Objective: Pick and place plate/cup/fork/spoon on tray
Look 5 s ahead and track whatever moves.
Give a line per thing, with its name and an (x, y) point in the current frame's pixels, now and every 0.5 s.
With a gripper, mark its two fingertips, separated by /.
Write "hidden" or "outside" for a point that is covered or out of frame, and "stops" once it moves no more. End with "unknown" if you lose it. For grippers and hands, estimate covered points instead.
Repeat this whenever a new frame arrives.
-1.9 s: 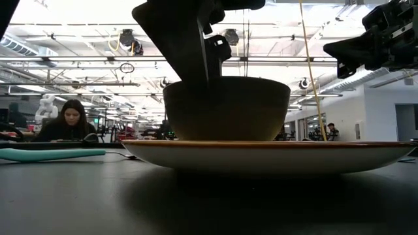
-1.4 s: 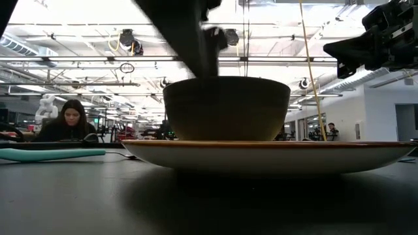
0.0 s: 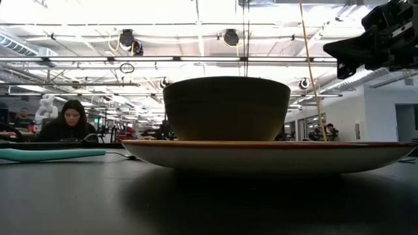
left gripper: outside outside outside outside outside outside (132, 15)/(130, 17) (126, 33)/(119, 23) (120, 42)/(116, 38) (115, 51)/(112, 50) (110, 61)/(107, 61)

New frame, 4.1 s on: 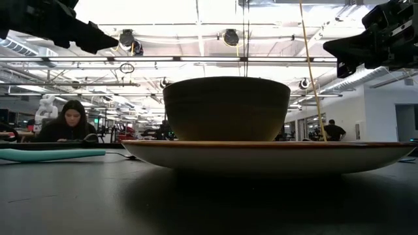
left gripper: (119, 43)/(116, 42) (114, 53)/(111, 52) (109, 63)/(107, 63) (104, 69)/(102, 69) stops
right gripper: (323, 45)/(325, 48) (323, 44)/(325, 47) (323, 44)/(325, 46) (323, 44)/(325, 46) (323, 45)/(325, 47) (323, 47)/(325, 49) (322, 43)/(324, 46) (315, 47)/(317, 50) (310, 55)/(312, 57) (310, 65)/(312, 67) (311, 75)/(313, 76)

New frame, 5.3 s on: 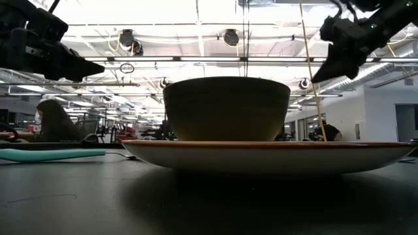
right gripper: (311, 81)/(313, 82) (332, 104)/(334, 105) (333, 123)/(337, 123) (324, 121)/(328, 121) (326, 121)/(330, 122) (320, 121)/(325, 121) (330, 126)/(332, 125) (336, 128)/(329, 124) (336, 137)/(328, 130) (335, 148)/(327, 141) (332, 150)/(325, 144)

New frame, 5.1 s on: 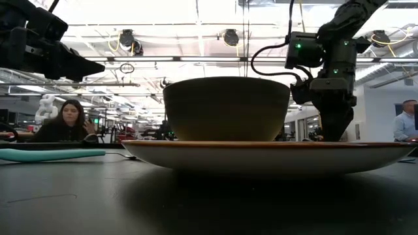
teal-handled fork: (358, 158) (358, 158) (358, 158) (358, 158) (358, 158) (358, 158) (358, 157) (359, 157) (357, 151) (352, 147) (348, 143)
right gripper: (332, 151)/(325, 144) (333, 154)/(325, 149) (334, 158)/(326, 153) (334, 161)/(326, 157) (333, 161)/(327, 157) (331, 160)/(328, 158) (330, 159)/(328, 158) (330, 159)/(328, 158) (328, 151)/(326, 151) (325, 147)/(322, 146) (321, 143)/(319, 142)

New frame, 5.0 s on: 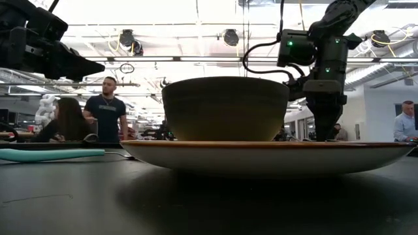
teal-handled fork: (348, 143) (328, 119) (325, 114) (328, 112) (324, 101) (320, 91) (315, 83) (312, 85) (311, 79) (311, 65) (330, 73)
left gripper: (104, 69)/(103, 67) (104, 69)/(103, 67) (104, 69)/(103, 67) (104, 69)/(103, 67) (105, 67)/(103, 66) (105, 66)/(103, 65) (105, 64)/(103, 63) (106, 57)/(104, 56) (107, 47)/(105, 46) stops
right gripper: (321, 143)/(319, 142) (303, 119)/(300, 118) (301, 115)/(298, 114) (305, 114)/(302, 113) (300, 103)/(297, 103) (294, 93)/(292, 92) (288, 85)/(285, 84) (281, 87)/(277, 86) (278, 85)/(273, 84) (276, 79)/(270, 79) (294, 87)/(286, 89)

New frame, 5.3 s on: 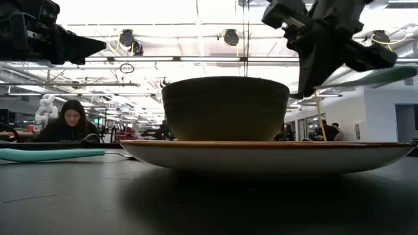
teal-handled fork: (345, 84) (340, 95) (337, 112) (332, 120) (328, 129) (324, 137) (327, 140) (333, 141) (342, 141) stops
white plate with brown rim: (267, 158) (267, 158) (267, 158) (267, 158) (267, 158) (267, 158) (267, 158) (271, 158) (276, 159) stops
right gripper: (307, 97)/(298, 98) (302, 108)/(294, 108) (304, 118)/(295, 118) (300, 124)/(292, 124) (297, 130)/(289, 129) (294, 136)/(286, 135) (294, 140)/(285, 139) (295, 144)/(286, 142) (300, 146)/(292, 144) stops

